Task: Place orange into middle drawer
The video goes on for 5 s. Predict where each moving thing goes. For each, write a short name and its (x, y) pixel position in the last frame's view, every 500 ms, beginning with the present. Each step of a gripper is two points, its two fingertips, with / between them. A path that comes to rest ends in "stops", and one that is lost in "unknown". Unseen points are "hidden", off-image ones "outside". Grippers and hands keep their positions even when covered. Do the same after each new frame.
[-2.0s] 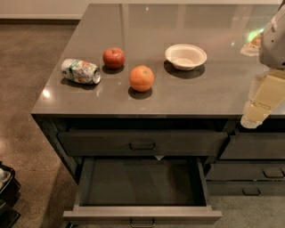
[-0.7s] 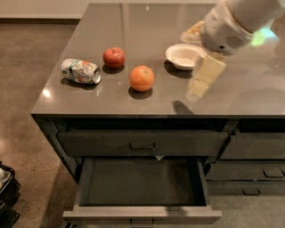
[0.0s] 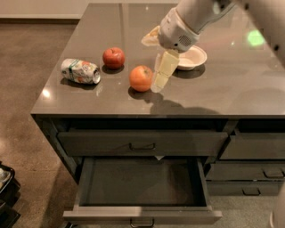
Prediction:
orange: (142, 78) (142, 78) (142, 78) (142, 78) (141, 79) (142, 80) (142, 80) (146, 80) (158, 82) (172, 108) (172, 127)
robot gripper: (143, 42)/(155, 90) (132, 50)/(145, 95) (128, 58)/(142, 100) (129, 64)/(141, 101) (129, 72)/(136, 96) (129, 73)/(135, 94) (130, 74)/(136, 94) (133, 73)/(138, 95) (145, 73)/(146, 99) (160, 94)/(154, 127) (162, 112)/(155, 142)

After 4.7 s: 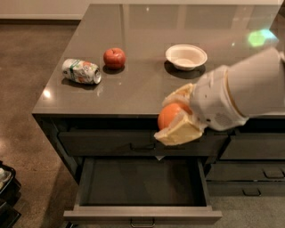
orange: (175, 119) (171, 131) (174, 142) (180, 152) (182, 163) (181, 174) (181, 185) (182, 185) stops
robot gripper: (164, 104)/(156, 137) (161, 116)/(155, 144) (165, 128)/(159, 153) (173, 139)/(165, 163) (175, 150)/(168, 172) (175, 162)/(169, 181) (175, 173)/(169, 190) (177, 173)/(171, 189) (181, 174)/(173, 187) stops

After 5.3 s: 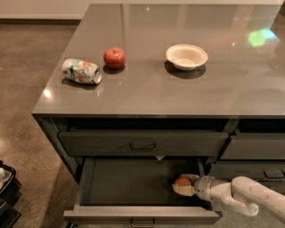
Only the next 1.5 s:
orange: (183, 186) (183, 186) (177, 191) (171, 195)
robot gripper: (180, 176)/(173, 186) (180, 176)/(173, 186) (184, 174)/(172, 191) (187, 172)/(171, 196)

